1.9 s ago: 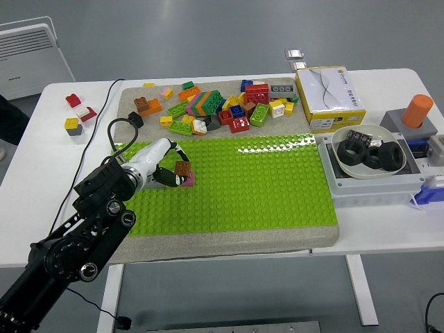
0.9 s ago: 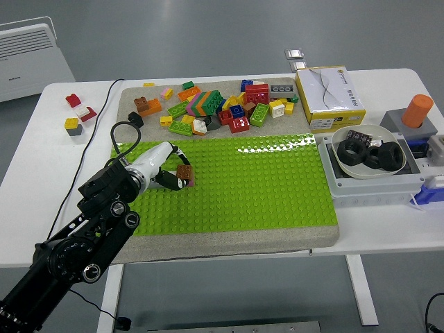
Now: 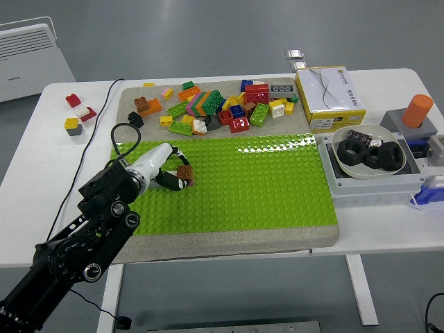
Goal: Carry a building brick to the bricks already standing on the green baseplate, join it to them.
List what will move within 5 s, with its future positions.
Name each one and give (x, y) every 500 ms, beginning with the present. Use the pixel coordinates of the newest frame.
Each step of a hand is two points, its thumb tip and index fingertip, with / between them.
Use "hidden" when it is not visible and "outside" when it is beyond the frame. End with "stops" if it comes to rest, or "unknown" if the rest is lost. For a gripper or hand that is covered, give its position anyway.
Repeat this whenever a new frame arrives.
white and black robot hand: (189, 182)/(189, 165) (189, 182)/(189, 166) (189, 183)/(189, 166) (189, 183)/(189, 166) (186, 180)/(188, 161) (186, 181)/(189, 161) (186, 181)/(189, 162) (186, 181)/(191, 160) (187, 182)/(192, 160) (186, 173)/(182, 141) (190, 166)/(174, 142)

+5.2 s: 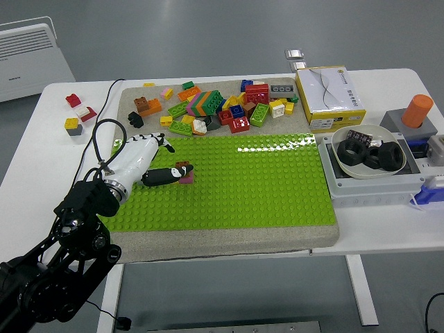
white and black robot hand: (193, 166)/(173, 151) (196, 172)/(177, 162) (198, 173)/(179, 164) (199, 174)/(181, 165) (200, 176)/(182, 166) (199, 178)/(182, 168) (199, 181)/(183, 169) (200, 181)/(184, 169) (200, 176)/(183, 166) (187, 163)/(173, 148) (157, 144)/(147, 124)

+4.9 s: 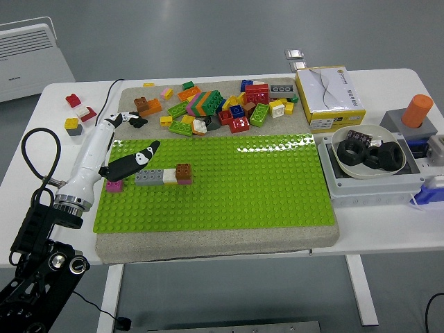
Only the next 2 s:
white and black robot hand: (158, 142)/(147, 121) (154, 153)/(148, 135) (157, 155)/(152, 138) (169, 171)/(165, 155) (171, 173)/(166, 159)

